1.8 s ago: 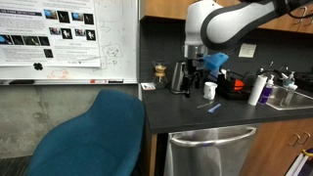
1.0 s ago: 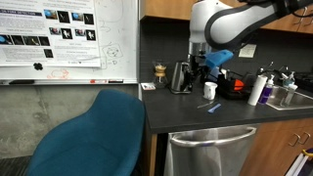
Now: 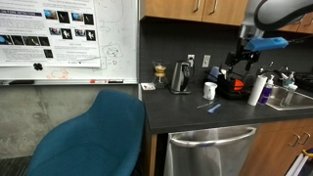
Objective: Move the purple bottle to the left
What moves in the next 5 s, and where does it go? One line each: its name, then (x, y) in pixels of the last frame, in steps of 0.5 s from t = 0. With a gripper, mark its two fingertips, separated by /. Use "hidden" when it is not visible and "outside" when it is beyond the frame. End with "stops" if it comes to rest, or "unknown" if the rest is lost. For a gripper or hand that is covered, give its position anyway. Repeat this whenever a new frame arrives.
black two-finger gripper: (228, 73)/(247, 70) (255, 64)/(276, 63) (268, 60)/(290, 60) (274, 57)/(296, 58) (273, 57)/(296, 58) (268, 55)/(289, 55) (268, 54)/(289, 54) (271, 56)/(291, 58) (273, 60)/(293, 62) (271, 67)/(291, 69) (264, 70)/(284, 73)

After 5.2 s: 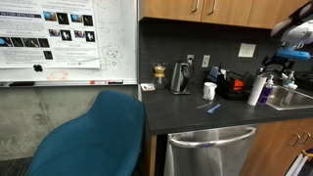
purple pump bottle: (266, 91) (266, 91) (266, 91) (266, 91) (266, 91) (268, 91) (273, 88) (282, 81) (285, 84) (282, 87) (269, 90)
black two-finger gripper: (261, 71)/(280, 74) (259, 72)/(278, 74) (261, 73)/(280, 77) (261, 75)/(280, 79) (265, 76)/(277, 78) (272, 76)/(276, 77) (278, 72)/(281, 72) (286, 63)/(290, 63) (289, 64)/(293, 65) (288, 66)/(292, 67) (276, 69)/(280, 70)

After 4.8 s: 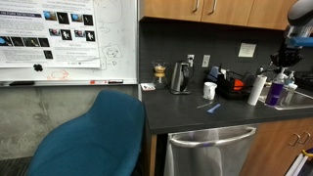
purple pump bottle: (275, 89) (261, 93) (241, 96) (221, 99) (202, 102) (187, 97) (173, 93) (159, 89) (157, 86) stops
black two-finger gripper: (282, 68)/(286, 68) (267, 71)/(270, 72) (247, 74)/(251, 74) (227, 76)/(230, 77) (206, 79)/(210, 79) (190, 76)/(194, 76) (174, 72)/(178, 73) (159, 69)/(163, 69) (157, 68)/(161, 68) stops

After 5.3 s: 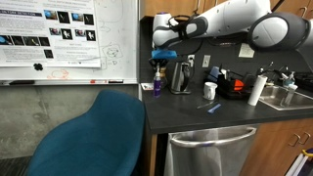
black two-finger gripper: (155, 68)/(162, 68) (151, 69)/(165, 69) (151, 67)/(167, 67) (154, 70)/(170, 70) (160, 81)/(177, 81) (162, 89)/(179, 90) (155, 91)/(169, 94) (149, 91)/(155, 95) (149, 90)/(157, 93) (151, 88)/(159, 92) (153, 88)/(161, 91)

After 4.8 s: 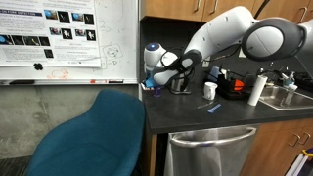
black two-finger gripper: (153, 88)/(161, 91) (153, 88)/(161, 91) (153, 88)/(161, 91) (153, 88)/(161, 91) (154, 89)/(161, 93) (155, 89)/(162, 94) (157, 89)/(164, 93) (157, 89)/(164, 93) (154, 89)/(161, 94) (151, 89)/(158, 94) (155, 91)/(160, 97)

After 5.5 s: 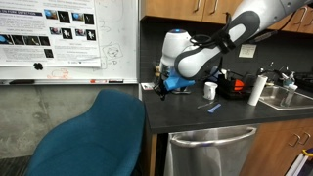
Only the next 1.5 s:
black two-finger gripper: (158, 93)/(163, 100) (176, 100)/(182, 99) (185, 101)/(198, 98) (195, 100)/(209, 96)

